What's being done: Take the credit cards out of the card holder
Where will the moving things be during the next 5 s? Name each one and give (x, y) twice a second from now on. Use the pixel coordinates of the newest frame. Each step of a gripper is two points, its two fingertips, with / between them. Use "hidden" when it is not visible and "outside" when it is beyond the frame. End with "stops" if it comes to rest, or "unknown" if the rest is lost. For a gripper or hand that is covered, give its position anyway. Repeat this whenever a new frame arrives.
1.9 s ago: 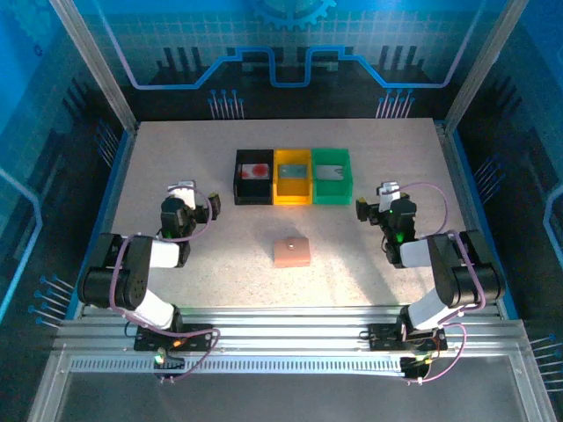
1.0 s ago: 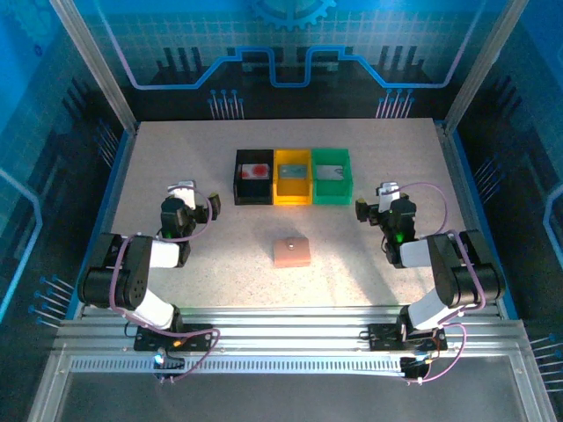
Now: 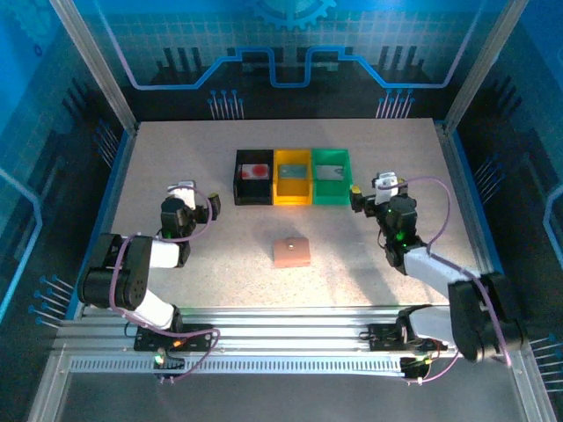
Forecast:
robot's left gripper: (183, 195)/(212, 194) (178, 195)/(208, 193) (159, 178)/(187, 166) (182, 212)/(204, 197) (199, 246)/(225, 232) (211, 254)/(241, 246) (221, 259)/(253, 255) (231, 259)/(262, 255) (239, 264)/(270, 263) (240, 259)/(270, 257) (237, 257)/(268, 255)
robot's right gripper: (358, 186)/(390, 180) (342, 174)/(370, 177) (300, 218)/(327, 212) (287, 249)/(307, 242) (284, 250)/(296, 245) (287, 246)/(299, 243) (289, 245)/(298, 242) (292, 245)/(295, 245) (294, 242)/(294, 242) (301, 238)/(301, 238) (305, 234)/(305, 234)

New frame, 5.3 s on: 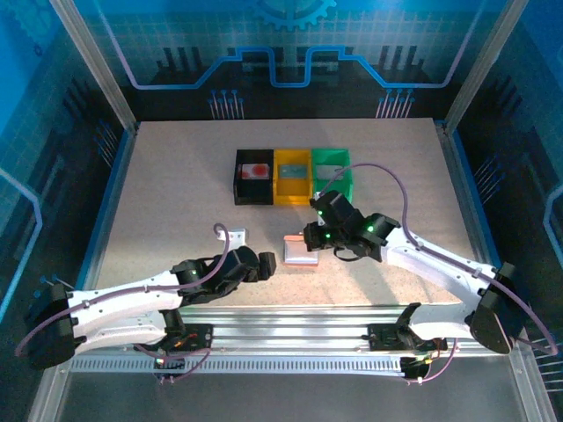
pink card holder: (301, 251) (296, 259) (292, 258) stops
robot's left gripper: (238, 259)/(269, 258) (246, 256)/(276, 257) (245, 259)/(274, 260) (245, 260)/(274, 262) (242, 261)/(272, 263) (258, 244)/(289, 256) (258, 240)/(284, 252) (263, 245)/(282, 254) (265, 247)/(279, 253) (263, 263)/(266, 263) (268, 270)/(268, 270)
robot's right gripper: (308, 235)/(308, 235) (296, 240)/(296, 240) (273, 249)/(273, 249) (265, 254)/(274, 249) (272, 238)/(289, 230) (313, 237)/(332, 231) (322, 238)/(339, 234) (322, 243)/(339, 239) (322, 245)/(338, 241) (319, 253)/(334, 250) (304, 256)/(314, 255)

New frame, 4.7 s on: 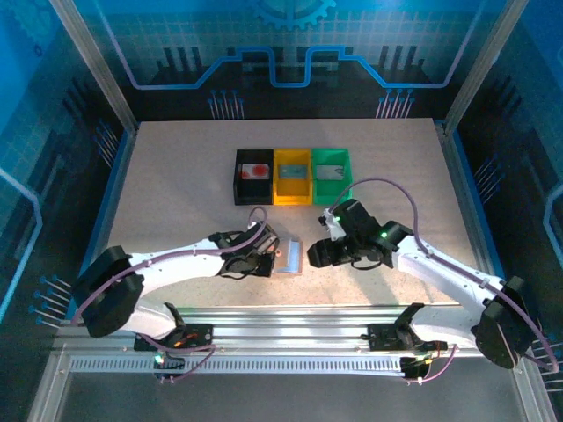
pink card holder: (285, 257) (294, 262) (301, 267) (304, 268) (304, 268) (304, 268) (304, 268) (304, 267) (303, 268) stops
robot's left gripper: (265, 266)/(266, 266) (275, 275)/(276, 275) (282, 280)/(283, 280) (284, 280)/(285, 280) (285, 281)/(285, 281) (285, 281)/(285, 281) (285, 281)/(286, 281) (285, 281)/(286, 281) (285, 281)/(286, 281) (284, 282)/(285, 282) (274, 279)/(285, 280)
robot's right gripper: (311, 258)/(324, 255) (302, 255)/(312, 255) (310, 257)/(320, 258) (313, 260)/(322, 260) (316, 260)/(326, 260) (314, 265)/(322, 265) (316, 265)/(323, 265) (315, 263)/(318, 263) (302, 256)/(303, 256) (295, 258)/(297, 258) (293, 260)/(295, 259)

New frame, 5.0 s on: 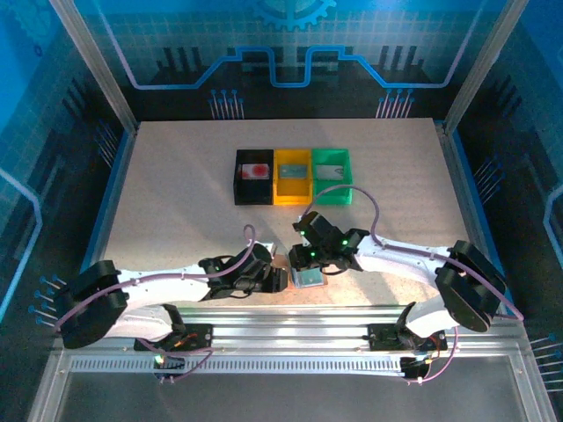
robot's left gripper: (274, 279)/(285, 280) (269, 276)/(284, 277) (268, 279)/(283, 281) (274, 276)/(290, 277) (278, 275)/(294, 277) (269, 282)/(286, 283) (268, 281)/(285, 283) (265, 266)/(283, 267) (268, 266)/(285, 266) (265, 269)/(281, 270) (264, 270)/(281, 272)
robot's right gripper: (293, 260)/(295, 259) (291, 262)/(294, 262) (292, 263)/(298, 262) (295, 264)/(304, 262) (306, 262)/(314, 261) (306, 266)/(314, 265) (305, 268)/(313, 267) stops

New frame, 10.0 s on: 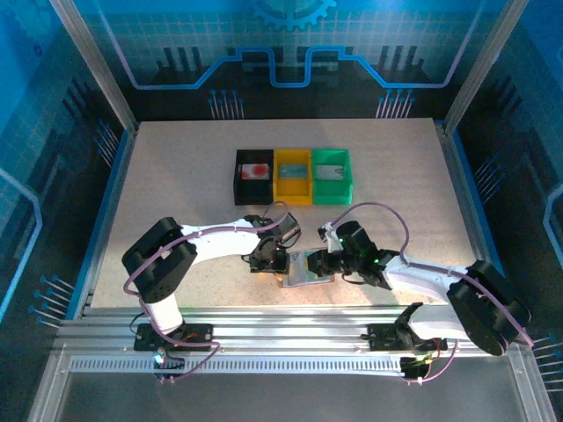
robot's left gripper: (264, 273)/(281, 274) (265, 272)/(281, 273) (264, 273)/(281, 274) (264, 273)/(281, 275) (268, 270)/(286, 272) (280, 266)/(298, 268) (282, 269)/(301, 270) (282, 270)/(300, 272) stops
robot's right gripper: (306, 262)/(306, 262) (305, 264)/(308, 264) (307, 267)/(312, 267) (308, 265)/(313, 265) (308, 263)/(314, 263) (310, 265)/(316, 265) (314, 262)/(320, 263) (314, 265)/(321, 265) (312, 264)/(318, 264) (309, 262)/(315, 263) (307, 262)/(312, 262)

